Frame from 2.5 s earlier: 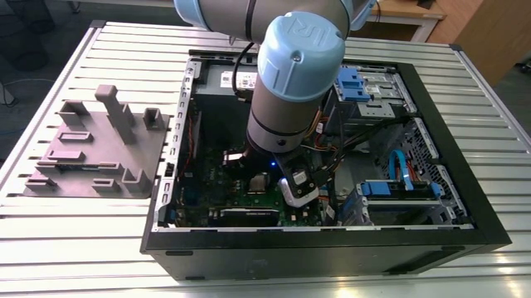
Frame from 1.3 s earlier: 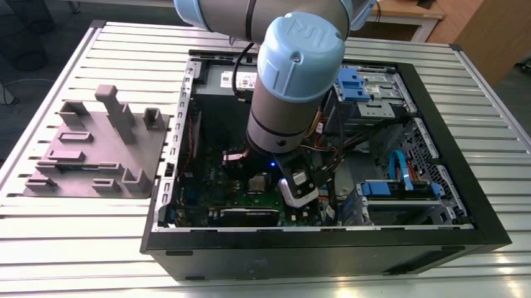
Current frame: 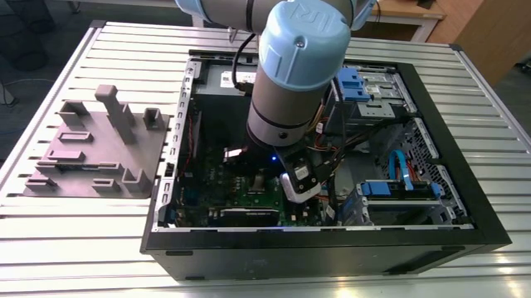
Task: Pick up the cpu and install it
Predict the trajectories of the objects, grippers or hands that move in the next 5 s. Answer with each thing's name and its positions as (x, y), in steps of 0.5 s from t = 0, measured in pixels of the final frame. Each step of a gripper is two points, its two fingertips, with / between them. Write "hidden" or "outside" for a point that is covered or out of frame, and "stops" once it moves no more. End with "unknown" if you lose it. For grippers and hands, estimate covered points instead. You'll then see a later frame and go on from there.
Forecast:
gripper: (268, 184)/(253, 183) (263, 182)/(258, 182) (261, 182)/(260, 182) (261, 182)/(260, 182) (261, 182)/(260, 182) (261, 182)/(260, 182) (261, 179)/(261, 179) (261, 174)/(261, 174) (262, 173)/(261, 173) (268, 171)/(268, 171) (276, 169)/(275, 169)

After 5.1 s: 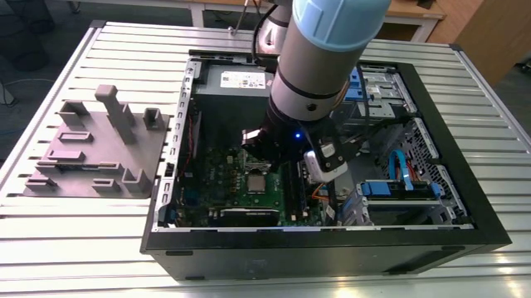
gripper: (276, 169)/(276, 169) (277, 167)/(276, 167) (276, 165)/(276, 165) (277, 159)/(277, 159) (278, 157)/(278, 157) (277, 158)/(276, 159) (277, 159)/(277, 159) (282, 157)/(281, 158) (284, 155)/(284, 155) stops

